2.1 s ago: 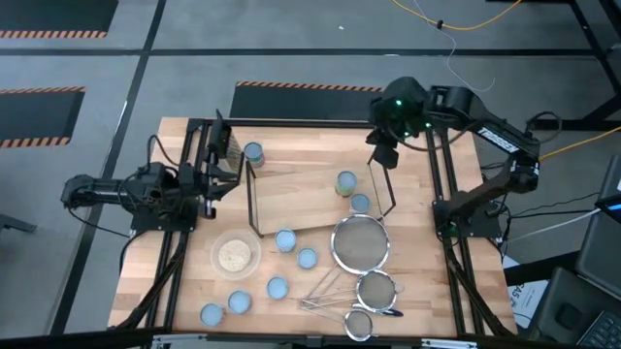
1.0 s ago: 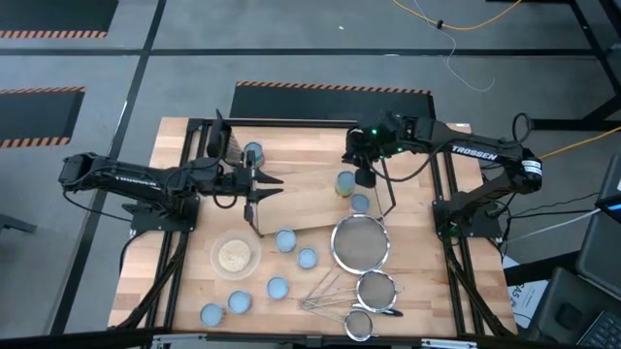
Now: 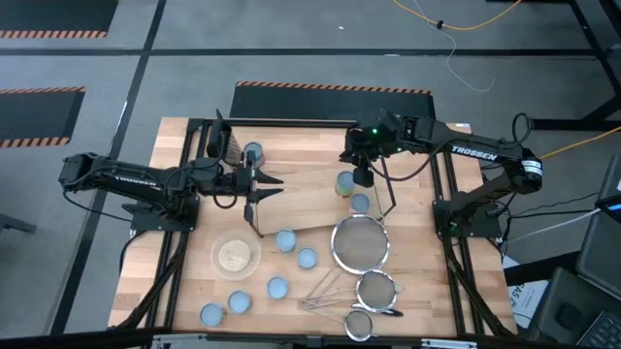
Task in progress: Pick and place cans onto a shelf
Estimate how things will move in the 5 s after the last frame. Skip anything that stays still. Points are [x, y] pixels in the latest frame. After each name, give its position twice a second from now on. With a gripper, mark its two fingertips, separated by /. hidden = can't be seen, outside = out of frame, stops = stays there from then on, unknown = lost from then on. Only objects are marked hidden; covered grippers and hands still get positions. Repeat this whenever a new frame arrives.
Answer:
green and yellow can with blue lid: [345, 183] [345, 183] [345, 183] [345, 183] [345, 183] [348, 180] [353, 175] stops
robot's right gripper: [340, 161]/[340, 157] [345, 174]/[344, 161] [355, 196]/[351, 182] [355, 196]/[351, 184] [352, 192]/[351, 188] [350, 184]/[350, 180] [352, 179]/[353, 176] [351, 178]/[353, 175] [351, 177]/[353, 175] [351, 173]/[355, 167] [354, 180]/[357, 172]

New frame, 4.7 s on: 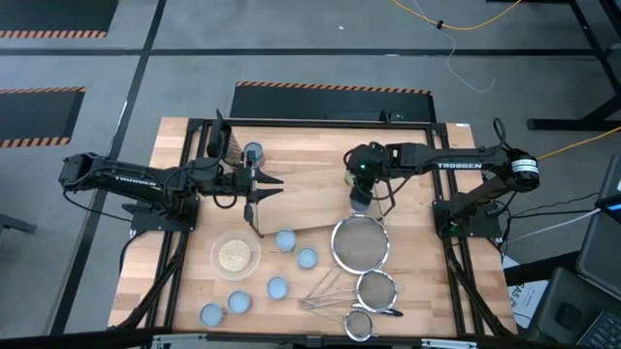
robot's right gripper: [353, 179]/[356, 172] [354, 182]/[357, 174] [353, 179]/[354, 178] [353, 179]/[353, 178] [354, 179]/[355, 176] [354, 180]/[357, 174] [342, 167]/[344, 160] [345, 173]/[346, 165] [365, 197]/[366, 189] [362, 208]/[362, 200] [361, 209]/[361, 201]

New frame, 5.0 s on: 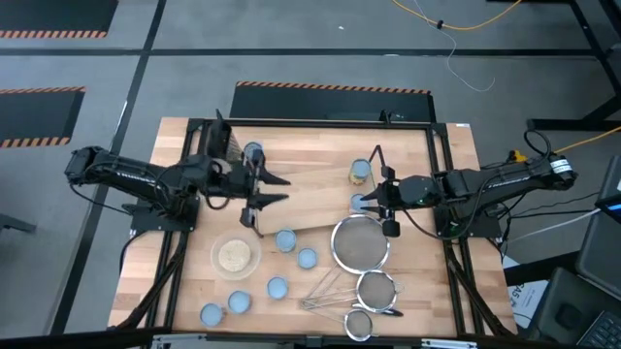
robot's left gripper: [291, 184]/[290, 195] [311, 229]/[310, 240] [297, 291]/[299, 300] [291, 304]/[295, 312] [285, 292]/[290, 299] [285, 295]/[289, 303] [284, 295]/[289, 303] [285, 296]/[288, 300] [286, 298]/[287, 298] [290, 301]/[290, 301] [300, 302]/[300, 302]

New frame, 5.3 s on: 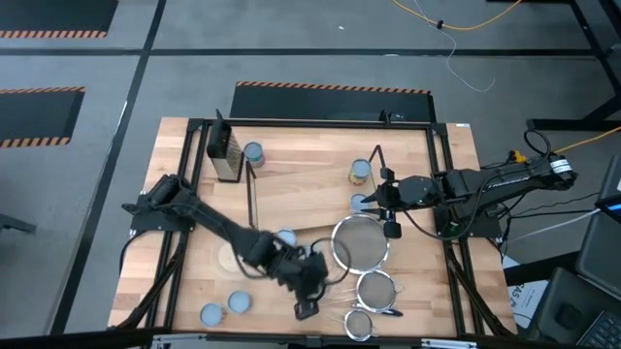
robot's left gripper: [319, 290]/[319, 290] [329, 235]/[329, 235] [330, 182]/[330, 182] [334, 169]/[334, 169] [337, 174]/[337, 174] [336, 178]/[336, 178] [335, 178]/[335, 178] [334, 179]/[334, 179] [335, 180]/[335, 181] [336, 175]/[337, 178] [341, 172]/[343, 178]
robot's right gripper: [361, 211]/[361, 203] [371, 205]/[371, 197] stops

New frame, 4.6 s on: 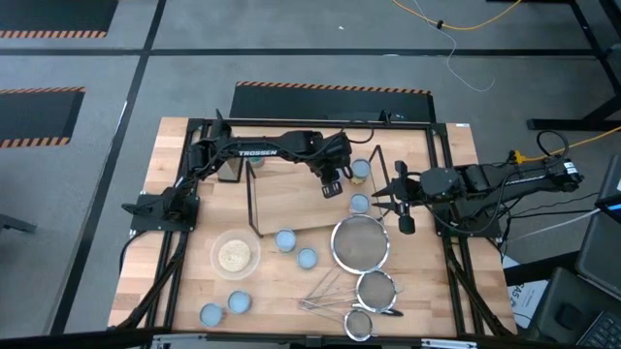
robot's left gripper: [337, 175]/[338, 179] [342, 170]/[344, 175] [338, 162]/[340, 168] [330, 205]/[331, 212] [320, 245]/[320, 252] [313, 264]/[313, 271] [310, 264]/[311, 271] [311, 263]/[311, 269] [311, 267]/[311, 267] [326, 265]/[326, 265] [335, 220]/[335, 220]

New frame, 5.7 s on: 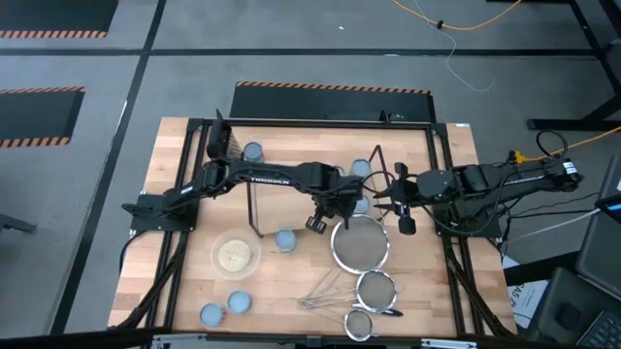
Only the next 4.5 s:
robot's left gripper: [333, 212]/[333, 212] [333, 213]/[333, 214] [335, 212]/[332, 216] [335, 211]/[332, 216] [342, 207]/[339, 212] [323, 178]/[322, 183] [294, 149]/[295, 154] [265, 152]/[267, 156] [256, 154]/[258, 158] [258, 153]/[261, 158]

